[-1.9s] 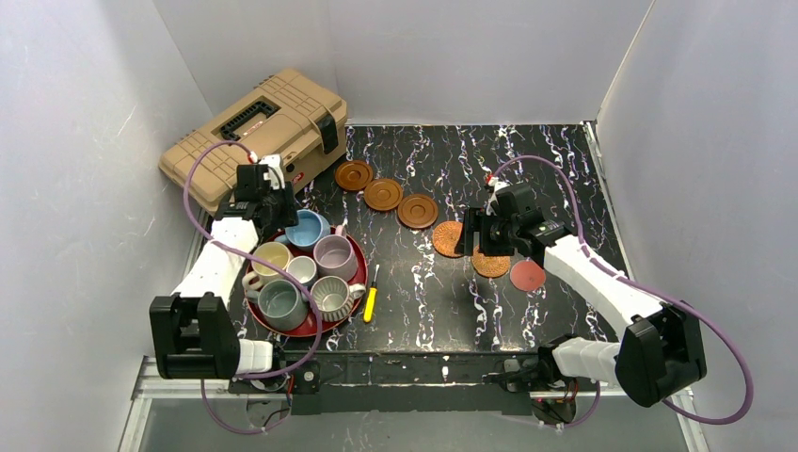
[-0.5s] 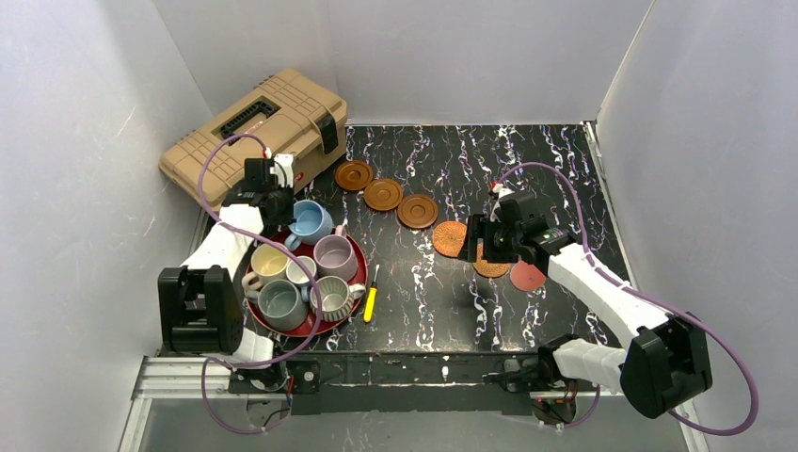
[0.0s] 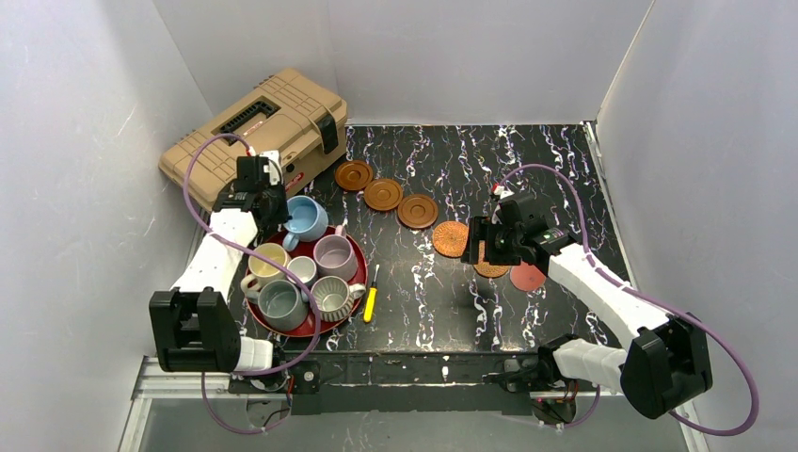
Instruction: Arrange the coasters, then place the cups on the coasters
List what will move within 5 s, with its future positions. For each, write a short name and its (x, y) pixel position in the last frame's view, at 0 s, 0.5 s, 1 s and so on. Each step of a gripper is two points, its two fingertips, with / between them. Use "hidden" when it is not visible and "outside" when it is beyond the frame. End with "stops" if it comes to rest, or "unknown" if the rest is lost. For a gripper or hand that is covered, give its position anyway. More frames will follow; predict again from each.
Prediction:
light blue mug: (304, 218) (299, 195) (317, 179) (333, 170) (344, 165) (348, 163) stops
robot's left gripper: (280, 216)/(282, 216) (276, 190)/(278, 190) (293, 173)/(295, 173) (316, 169)/(318, 169) (322, 163)/(324, 163) (326, 160)/(328, 160) (328, 159)/(330, 159) (328, 157)/(330, 157) (335, 152)/(337, 152) stops

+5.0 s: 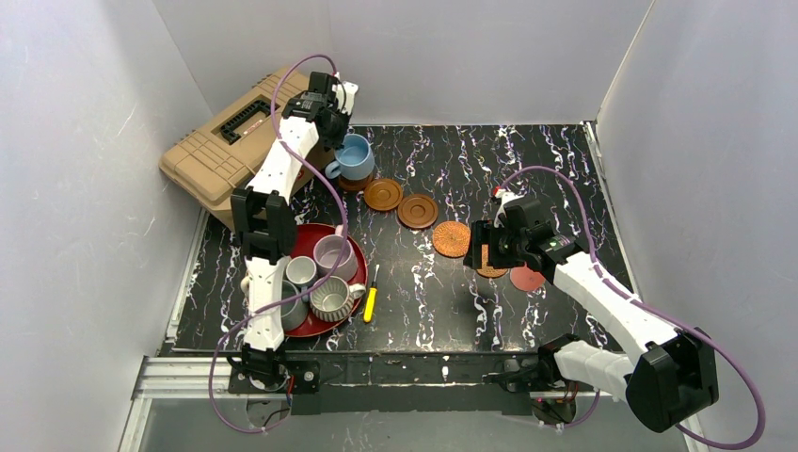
robot's left gripper: (336, 145)/(338, 146) (335, 150)/(336, 151) (334, 149)/(335, 150) (335, 150)/(337, 151) (334, 150)/(336, 151) (334, 146)/(341, 151) (334, 133)/(348, 142) (328, 113)/(353, 127) (320, 174)/(348, 185) (312, 229)/(333, 236) (318, 231)/(335, 239)

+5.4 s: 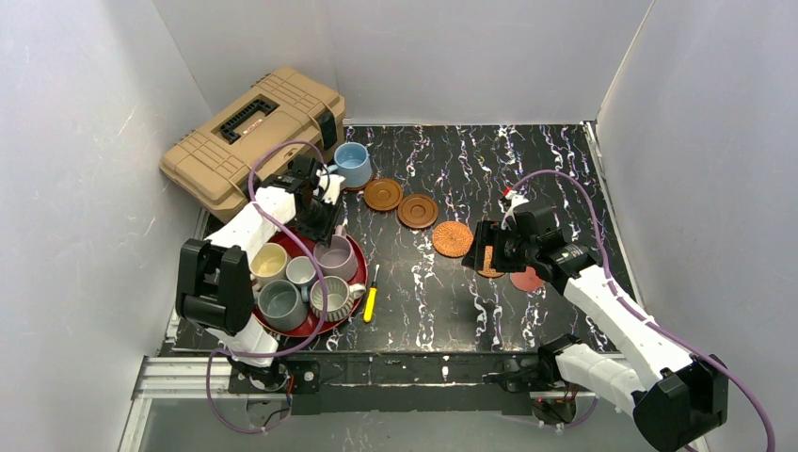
lilac mug: (335, 256) (335, 256) (335, 256) (335, 256) (336, 255) (337, 254) (338, 254) (340, 251) (351, 223) (366, 204) (378, 193)
robot's left gripper: (319, 241)/(328, 245) (313, 248)/(315, 248) (311, 253)/(316, 253) (306, 231)/(325, 238) (322, 220)/(334, 231) (327, 227)/(337, 237) (329, 236)/(330, 237) (324, 240)/(325, 240) (327, 218)/(328, 219) (346, 193)/(348, 193) (358, 188)/(359, 188)

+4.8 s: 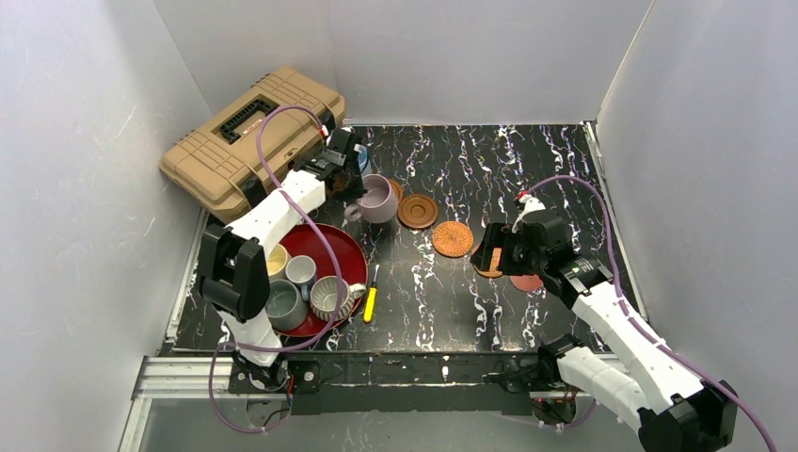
lilac mug: (375, 200) (381, 187) stops
robot's left gripper: (354, 195)/(355, 195) (360, 184)/(361, 184) (361, 183)/(362, 183) (362, 182)/(364, 182) (363, 178)/(364, 179) (363, 178)/(365, 178) (365, 179)/(366, 179) (364, 176)/(366, 176) (364, 177)/(365, 177) (363, 176)/(364, 177) (359, 172)/(366, 173)

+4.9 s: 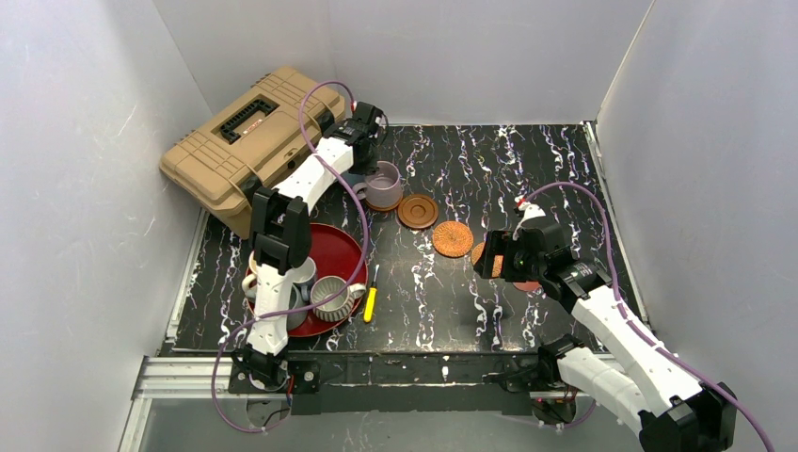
gray-green mug: (282, 305) (282, 305) (282, 305) (282, 305) (282, 305) (282, 305) (282, 305) (281, 304) (280, 297) (300, 261) (324, 238)
robot's left gripper: (360, 172)/(365, 173) (359, 172)/(368, 173) (352, 160)/(368, 162) (326, 205)/(349, 207) (296, 275)/(316, 275) (290, 299)/(308, 294) (294, 297)/(304, 294) (296, 297)/(299, 296) (285, 285)/(287, 284) (293, 256)/(295, 256) (336, 228)/(338, 228)

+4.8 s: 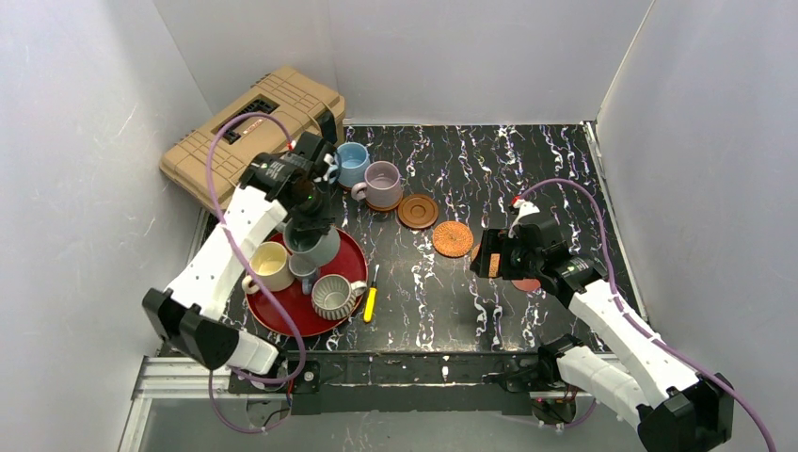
gray-green mug: (312, 241) (338, 234) (341, 237) (343, 238) (341, 242) (340, 245) (339, 247) (338, 248) (338, 248) (335, 250) (337, 242)
small gray cup with white interior: (303, 268) (303, 266) (304, 266) (304, 266) (304, 266) (304, 266) (304, 266) (304, 266) (304, 266) (301, 277) (290, 297)
robot's left gripper: (321, 231)/(323, 231) (347, 224)/(349, 224) (355, 228)/(356, 228) (350, 237)/(361, 236) (352, 244)/(355, 244) (353, 240)/(356, 238) (344, 240)/(362, 236) (340, 237)/(359, 241) (344, 248)/(352, 251) (346, 253)/(348, 254) (349, 233)/(351, 234)

